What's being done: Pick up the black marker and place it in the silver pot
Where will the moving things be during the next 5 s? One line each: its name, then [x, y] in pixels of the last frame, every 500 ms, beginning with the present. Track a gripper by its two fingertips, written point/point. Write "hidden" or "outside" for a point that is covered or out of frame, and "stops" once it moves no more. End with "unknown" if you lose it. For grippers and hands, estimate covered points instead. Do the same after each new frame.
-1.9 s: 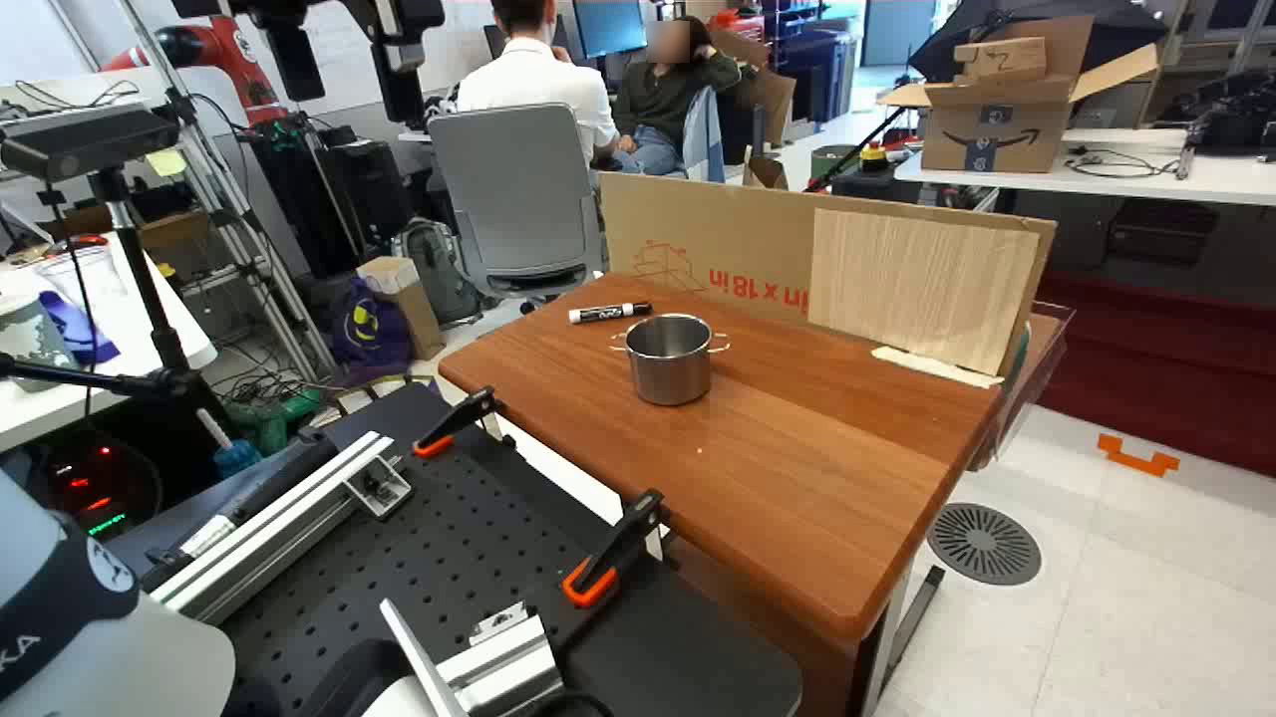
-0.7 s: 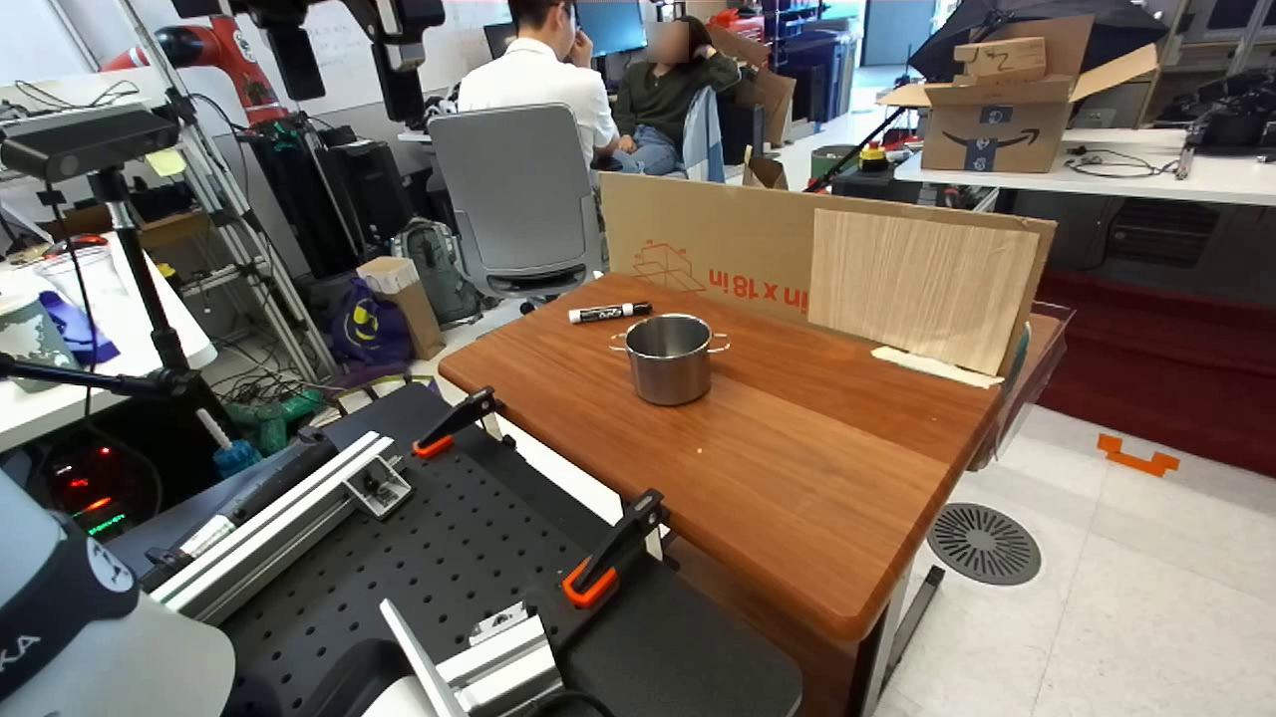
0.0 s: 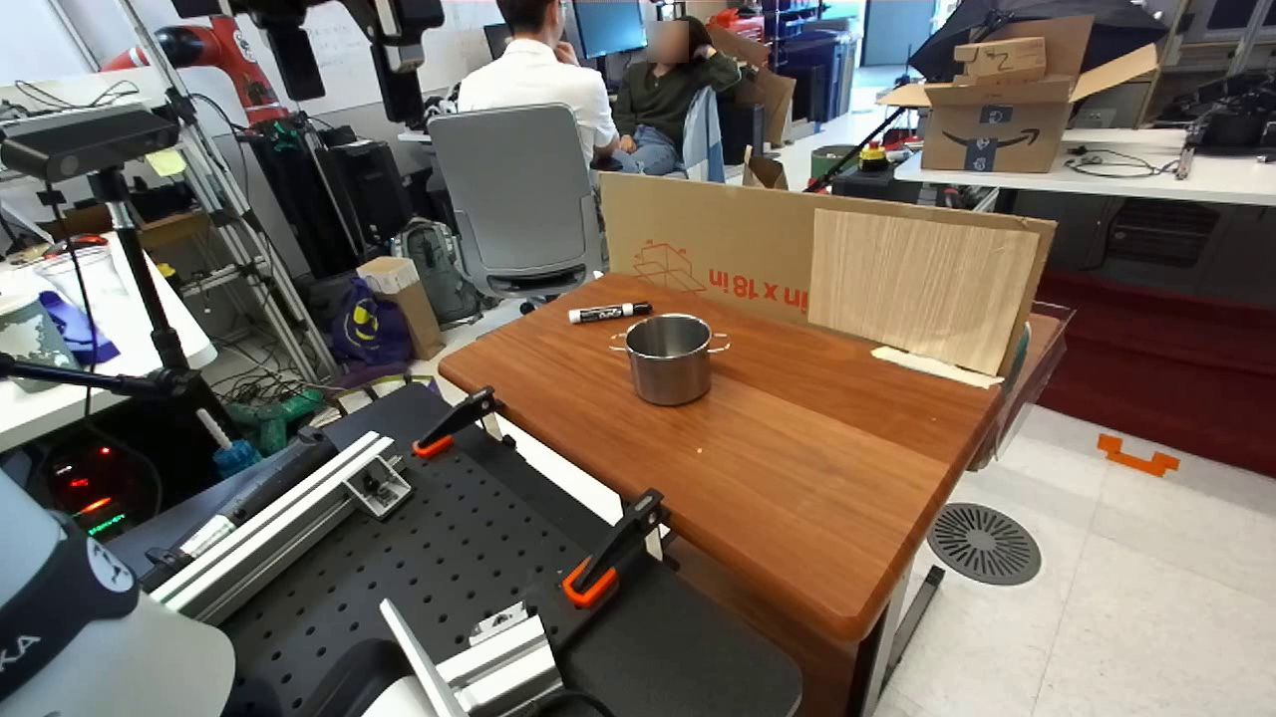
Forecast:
gripper: [406, 118]/[314, 100] [445, 133]/[386, 86] [530, 143]/[502, 96] [574, 162]/[562, 124] [605, 194]/[599, 165] [613, 228]/[609, 203] [622, 268]/[618, 246] [633, 294]/[628, 272] [638, 312]/[631, 292] [639, 317]/[635, 306] [639, 313]/[637, 309]

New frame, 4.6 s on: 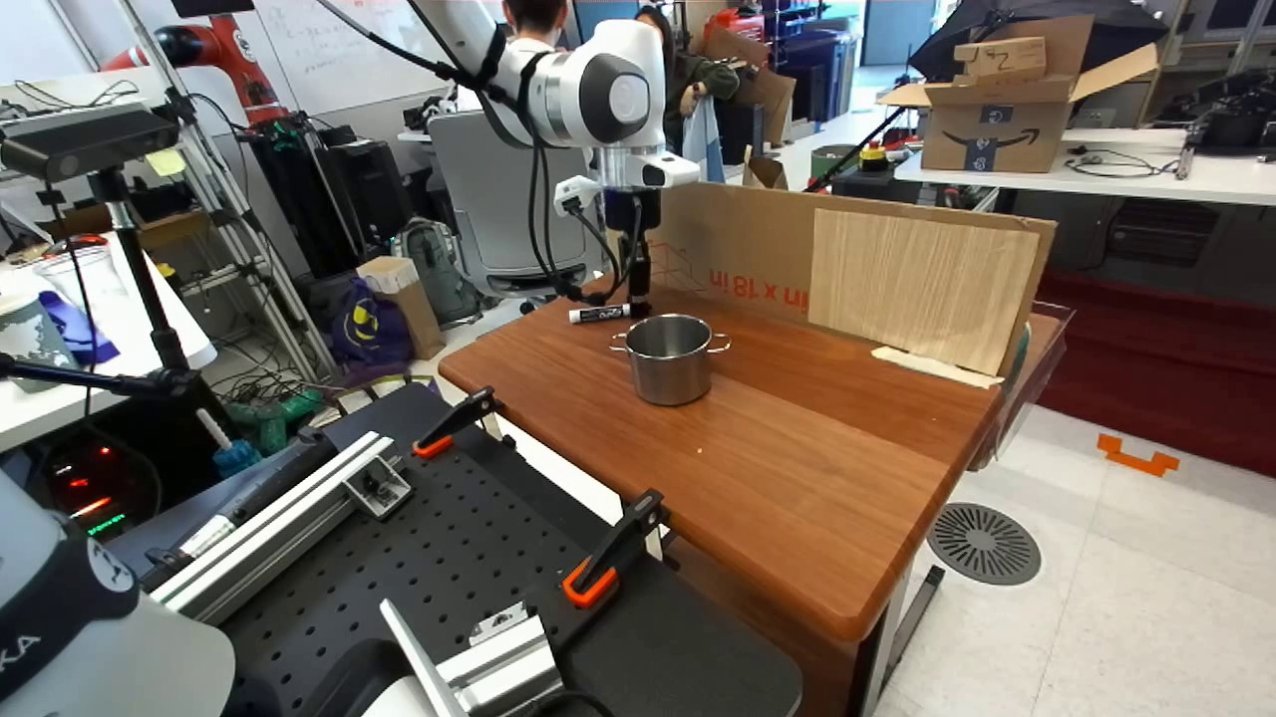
black and white marker: [610, 313] [620, 291] [630, 269] [652, 240] [680, 231] [672, 263] [669, 289] [673, 304] [677, 319] [682, 337] [682, 341]
gripper: [639, 316]/[636, 308] [640, 311]/[638, 307] [661, 266]/[658, 262] [687, 226]/[683, 223] [711, 210]/[706, 207] [701, 241]/[696, 237] [698, 264]/[693, 260] [707, 271]/[701, 267] [707, 293]/[701, 288] [711, 310]/[703, 304] [716, 307]/[694, 290]

